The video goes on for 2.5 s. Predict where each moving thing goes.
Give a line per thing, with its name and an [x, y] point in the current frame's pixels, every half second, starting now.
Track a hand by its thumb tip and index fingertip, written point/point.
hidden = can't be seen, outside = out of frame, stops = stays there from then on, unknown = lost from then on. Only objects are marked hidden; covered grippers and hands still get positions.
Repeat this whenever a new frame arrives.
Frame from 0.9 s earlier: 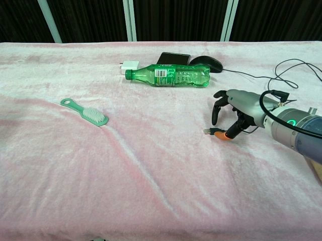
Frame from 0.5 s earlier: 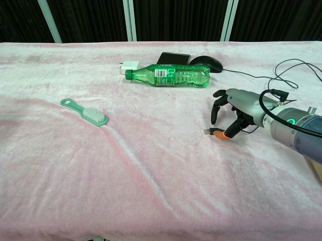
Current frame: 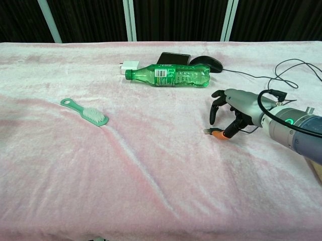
black USB cable plug: [214, 132] [214, 132] [215, 132] [213, 130] [211, 115] [215, 77]
robot hand: [212, 133]/[211, 124] [213, 135]/[213, 126] [212, 135]/[213, 128] [210, 133]/[210, 127] [208, 118]/[208, 112] [214, 81]/[214, 74]

